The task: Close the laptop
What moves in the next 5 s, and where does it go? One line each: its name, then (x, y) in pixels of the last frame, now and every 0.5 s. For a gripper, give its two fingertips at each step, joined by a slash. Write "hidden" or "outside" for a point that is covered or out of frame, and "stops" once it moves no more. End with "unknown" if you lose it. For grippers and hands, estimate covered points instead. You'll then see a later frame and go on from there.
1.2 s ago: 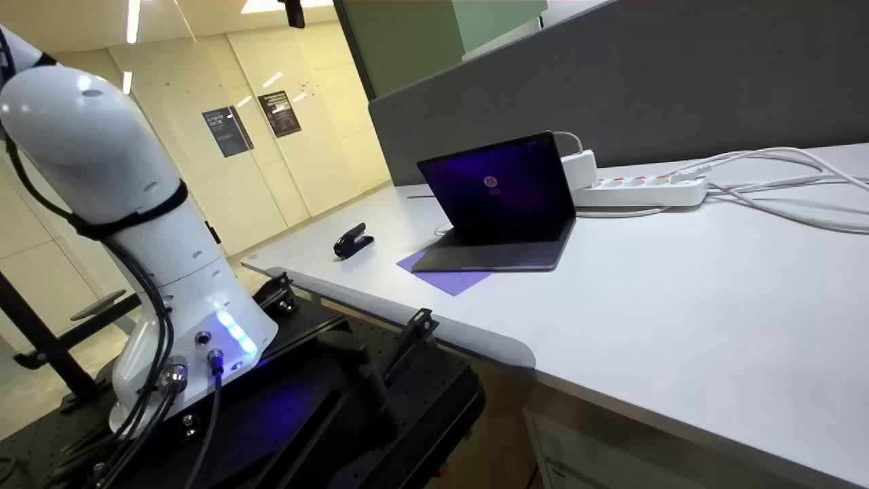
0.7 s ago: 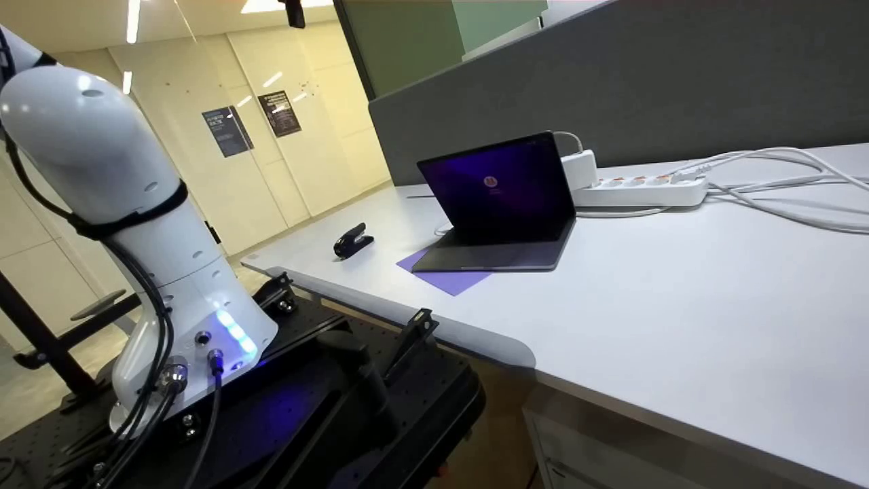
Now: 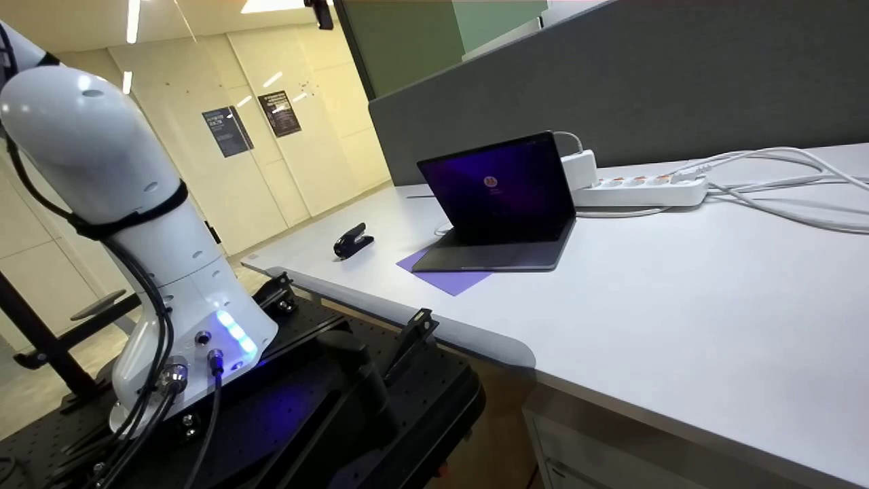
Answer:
black two-finger gripper: (327, 29)/(357, 0) (379, 50)/(409, 15) (411, 69)/(444, 34) (425, 82)/(460, 48) (440, 109)/(477, 81) (444, 127)/(482, 109) (441, 139)/(479, 128) (448, 144)/(487, 131) (447, 149)/(488, 137) (448, 155)/(490, 144) (449, 157)/(491, 146)

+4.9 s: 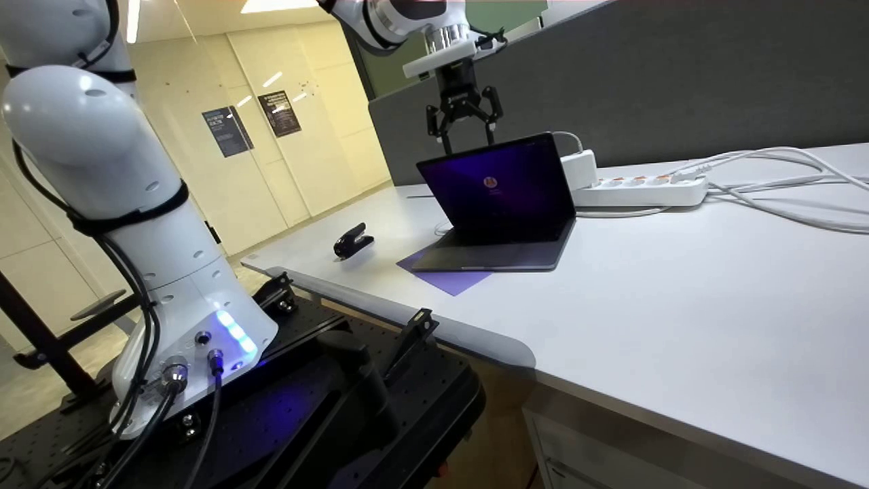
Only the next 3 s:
dark grey laptop: (497, 204) (497, 208) (496, 219) (495, 231) (495, 238) stops
black two-finger gripper: (449, 156)/(492, 145) (448, 161)/(490, 152) (443, 181)/(485, 174) (438, 202)/(480, 198) (441, 223)/(481, 221) (450, 243)/(487, 243) (456, 255)/(490, 257)

